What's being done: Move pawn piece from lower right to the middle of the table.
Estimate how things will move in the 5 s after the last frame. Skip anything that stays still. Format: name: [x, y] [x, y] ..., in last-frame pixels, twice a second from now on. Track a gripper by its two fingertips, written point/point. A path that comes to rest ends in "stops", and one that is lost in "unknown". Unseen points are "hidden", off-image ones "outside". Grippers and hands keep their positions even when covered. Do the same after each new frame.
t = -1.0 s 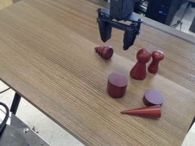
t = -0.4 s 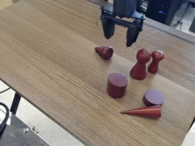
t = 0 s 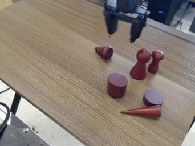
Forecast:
large red pawn with conical base: [140, 65] [143, 67] [146, 69] [147, 71] [147, 73] [139, 51] [132, 30] [114, 17] [87, 12] [74, 20] [76, 26]
black robot gripper: [111, 34]/[132, 42] [129, 46]/[150, 55] [137, 61]/[160, 70] [136, 68]/[157, 76] [137, 72]/[153, 77] [129, 50]/[145, 55] [122, 29]/[136, 33] [104, 17]/[118, 19] [80, 12]/[95, 13] [68, 21]/[84, 21] [70, 28]/[85, 26]

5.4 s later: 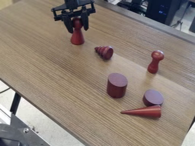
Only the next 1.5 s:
black robot gripper: [72, 33]/[86, 30] [79, 26]/[97, 25] [87, 18]/[107, 20] [94, 10]/[118, 15]

